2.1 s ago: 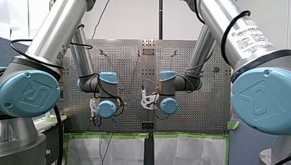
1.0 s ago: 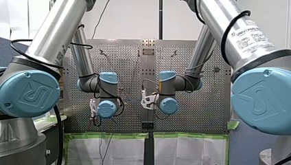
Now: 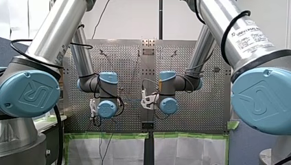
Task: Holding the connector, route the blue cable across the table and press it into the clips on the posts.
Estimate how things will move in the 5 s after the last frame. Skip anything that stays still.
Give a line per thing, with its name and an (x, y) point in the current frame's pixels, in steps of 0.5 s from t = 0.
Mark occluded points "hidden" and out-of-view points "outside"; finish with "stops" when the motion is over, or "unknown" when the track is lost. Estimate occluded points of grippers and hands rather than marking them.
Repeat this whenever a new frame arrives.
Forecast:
blue cable: (114, 119) (114, 119) (114, 120) (114, 121) (114, 123) (112, 122) (110, 121) (108, 119) (105, 113) (103, 108) (101, 104)
robot's left gripper: (119, 100) (119, 100) (119, 100) (119, 103) (119, 103) (119, 103) (119, 103) (111, 99) (107, 84) (103, 73) (98, 63)
robot's right gripper: (155, 98) (155, 98) (155, 98) (156, 105) (156, 113) (156, 113) (157, 111) (152, 96) (146, 78) (140, 66) (136, 66)

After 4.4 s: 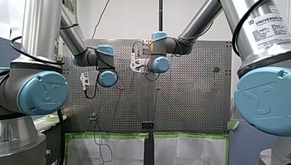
blue cable: (104, 108) (102, 105) (100, 101) (98, 98) (98, 96) stops
robot's left gripper: (104, 74) (99, 65) (97, 54) (98, 56) (97, 54) (94, 52) (94, 50) (92, 51) (94, 54) (94, 57) (92, 58)
robot's right gripper: (141, 67) (138, 67) (133, 61) (130, 57) (128, 52) (127, 50) (126, 50) (124, 47) (125, 50) stops

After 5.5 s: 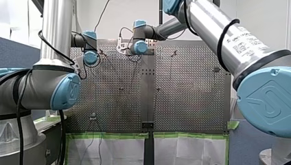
robot's left gripper: (92, 59) (93, 61) (95, 58) (103, 50) (107, 49) (109, 51) (109, 54) (109, 56) (108, 63) (107, 76) (109, 84)
robot's right gripper: (127, 52) (127, 56) (127, 57) (127, 57) (128, 57) (129, 57) (130, 58) (130, 60) (130, 69) (132, 79) (132, 84)

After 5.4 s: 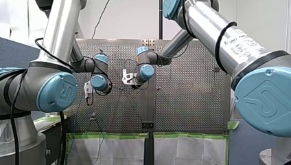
blue cable: (89, 99) (89, 98) (90, 97) (90, 96) (91, 95) (91, 95) (92, 94) (95, 94) (97, 93) stops
robot's left gripper: (108, 88) (110, 92) (112, 90) (111, 86) (110, 86) (110, 87) (110, 86) (117, 84) (124, 87) (127, 82) (130, 86)
robot's right gripper: (133, 86) (135, 91) (138, 88) (141, 86) (143, 85) (143, 85) (142, 86) (143, 86) (144, 86) (145, 82) (145, 83)

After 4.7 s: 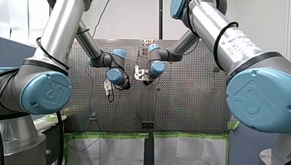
blue cable: (97, 93) (97, 93) (98, 93) (97, 93) (97, 92) (97, 88) (99, 85) (102, 81) (104, 81) (105, 80) (106, 80)
robot's left gripper: (128, 84) (131, 84) (132, 84) (132, 85) (132, 82) (131, 72) (129, 62) (128, 46) (130, 51) (129, 52) (131, 55)
robot's right gripper: (145, 82) (145, 83) (144, 82) (145, 82) (147, 82) (147, 70) (149, 57) (150, 45) (151, 47) (153, 52) (157, 52)

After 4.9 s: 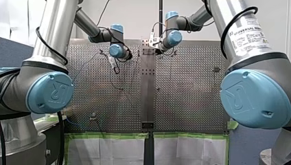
robot's left gripper: (130, 54) (129, 56) (129, 58) (129, 60) (130, 58) (134, 47) (142, 41) (148, 40) (148, 43) (147, 53) (147, 53)
robot's right gripper: (156, 51) (160, 54) (163, 54) stops

